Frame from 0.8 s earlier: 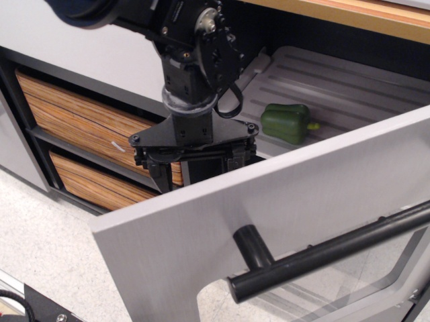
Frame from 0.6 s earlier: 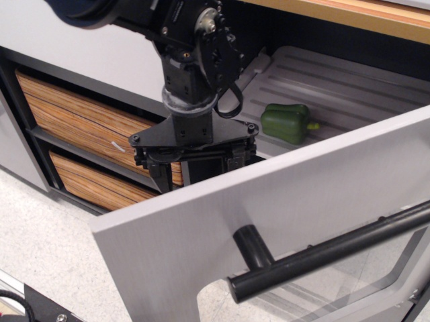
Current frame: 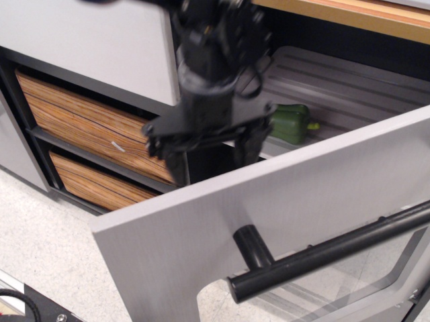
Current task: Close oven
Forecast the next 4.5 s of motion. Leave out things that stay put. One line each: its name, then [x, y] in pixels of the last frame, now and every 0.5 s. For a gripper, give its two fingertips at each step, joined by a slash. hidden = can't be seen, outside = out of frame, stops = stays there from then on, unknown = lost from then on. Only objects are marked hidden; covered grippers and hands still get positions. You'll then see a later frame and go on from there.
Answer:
grey oven door with window and black handle: [286, 255] [286, 255] [286, 255] [286, 255] [286, 255] [277, 201] [293, 161] [306, 142] stops
black robot gripper: [181, 186]/[246, 170] [224, 160]/[299, 137] [263, 130]/[347, 105] [282, 161]/[379, 136] [307, 216]/[400, 193] [272, 167]/[353, 147] [249, 192]/[328, 180] [248, 232]/[321, 226] [263, 207]/[327, 197] [265, 204]/[327, 195]

